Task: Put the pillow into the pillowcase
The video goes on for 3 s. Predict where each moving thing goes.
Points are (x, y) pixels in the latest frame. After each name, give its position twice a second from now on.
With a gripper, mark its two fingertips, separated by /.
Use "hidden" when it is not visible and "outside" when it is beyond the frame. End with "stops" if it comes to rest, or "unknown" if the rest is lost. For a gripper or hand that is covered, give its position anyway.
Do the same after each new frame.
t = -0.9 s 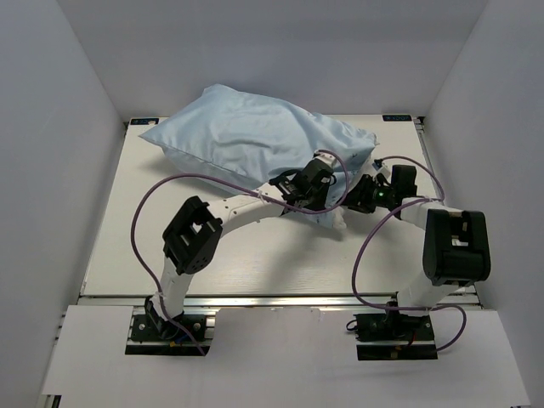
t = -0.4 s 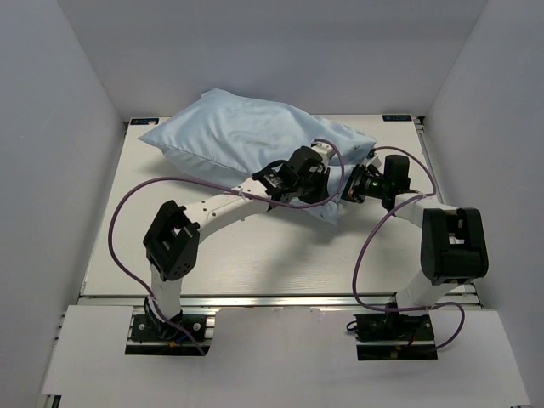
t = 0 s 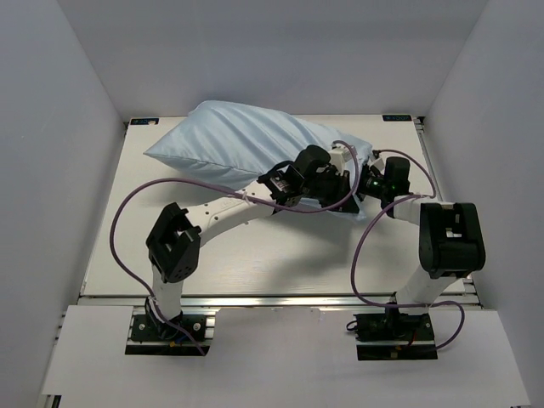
pillow in light blue pillowcase: (262, 156) (266, 165) (269, 175) stops
robot's left gripper: (360, 211)/(360, 211) (344, 211)/(357, 216) (254, 141)/(274, 142) (205, 174)/(223, 167) (185, 212)/(205, 203) (175, 166)/(198, 160) (185, 174)/(207, 174)
robot's right gripper: (329, 186)/(329, 187) (362, 191)/(371, 193) (361, 162)/(372, 155) (340, 175)/(349, 173) (374, 184)/(384, 181) (381, 152)/(406, 144) (375, 176)/(398, 173)

